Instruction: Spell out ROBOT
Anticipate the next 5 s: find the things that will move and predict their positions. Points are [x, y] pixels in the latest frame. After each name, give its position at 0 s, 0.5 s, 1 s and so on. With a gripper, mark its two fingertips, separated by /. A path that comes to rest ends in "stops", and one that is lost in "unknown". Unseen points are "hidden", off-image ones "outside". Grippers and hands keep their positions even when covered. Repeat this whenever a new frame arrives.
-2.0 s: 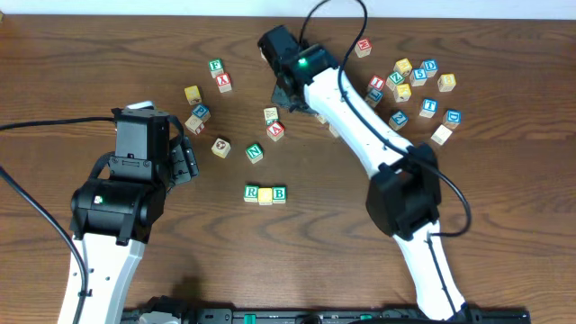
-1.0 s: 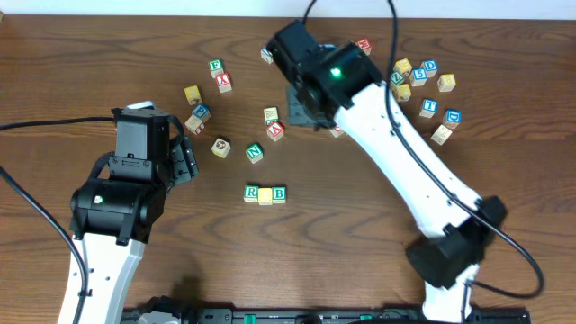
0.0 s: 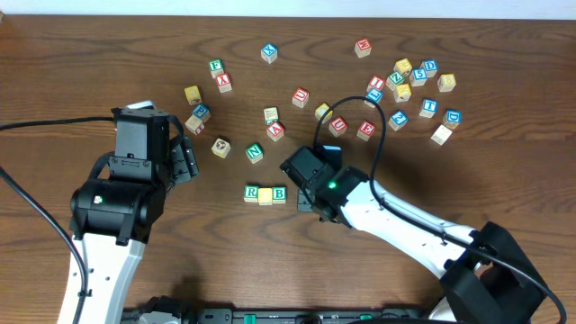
robot's right gripper: [314, 195]/[323, 196] [310, 200]/[319, 201] [307, 197]/[316, 197] [303, 198]/[312, 198] [299, 195]/[308, 196] [298, 195]/[306, 195] [298, 195]/[306, 195] [296, 196]/[307, 196] [294, 196]/[309, 197] [296, 192]/[313, 194] [294, 185]/[313, 186]

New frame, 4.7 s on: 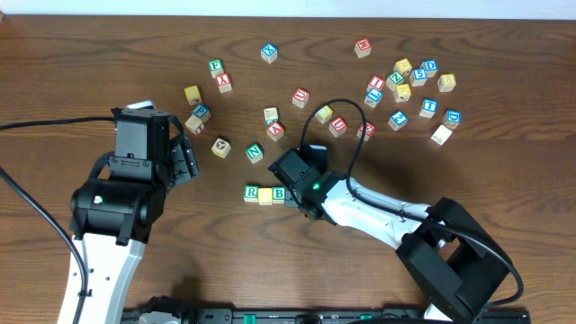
robot's right gripper: [296, 189]/[314, 191] [301, 178]/[320, 180] [327, 180]/[347, 183] [321, 140]/[350, 143] [398, 99]/[433, 109] [415, 101]/[447, 110] [409, 105]/[440, 113] [425, 97]/[454, 106] [422, 94]/[446, 102] [416, 102]/[439, 109] [418, 100]/[437, 106]

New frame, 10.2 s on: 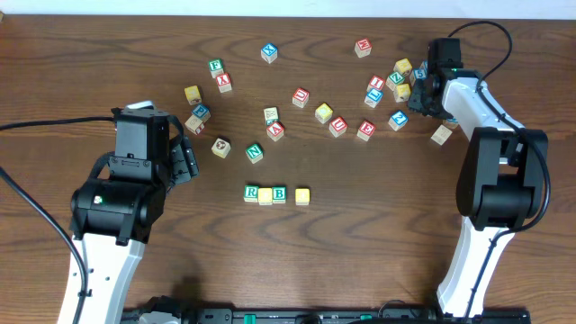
robot's right gripper: [420, 102]/[435, 107] [422, 102]/[432, 105] [430, 102]/[438, 104] [432, 81]/[441, 83] [360, 123]/[370, 123] [338, 152]/[347, 152] [329, 190]/[337, 191] [314, 200]/[322, 200] [314, 203]/[322, 203] [311, 199]/[319, 199] [310, 197]/[318, 197]

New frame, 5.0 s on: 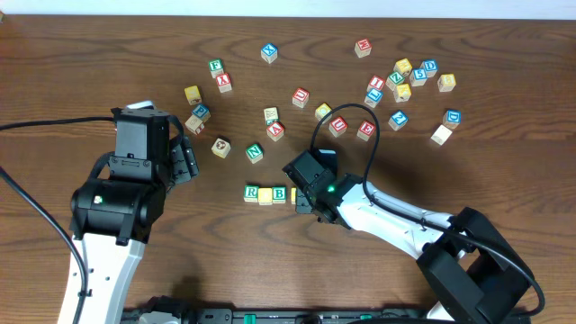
robot's right gripper: [310, 197]/[318, 197] [309, 197]/[317, 197] [307, 195]/[315, 196] [305, 194]/[312, 195] [304, 194]/[312, 194] [307, 194]/[315, 195] [312, 195]/[320, 195] [311, 197]/[325, 197] [308, 195]/[324, 195] [308, 191]/[326, 191] [309, 176]/[328, 176]

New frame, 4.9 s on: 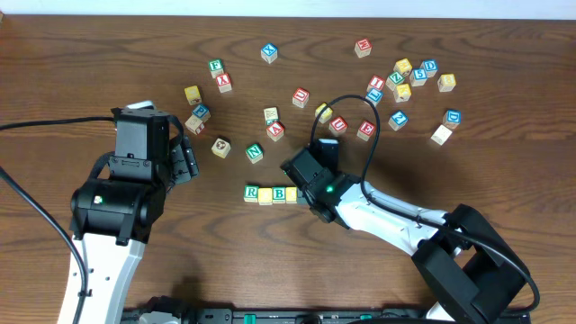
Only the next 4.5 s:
blue T block: hidden hidden [319, 195] hidden hidden hidden hidden [304, 196] stops
robot's right gripper: [308, 180]/[327, 181] [328, 168]/[352, 170] [345, 189]/[350, 190] [338, 195]/[338, 195] [329, 198]/[329, 198] [317, 199]/[317, 199] [313, 200]/[314, 200] [334, 198]/[334, 198] [333, 173]/[333, 173] [341, 139]/[341, 139]

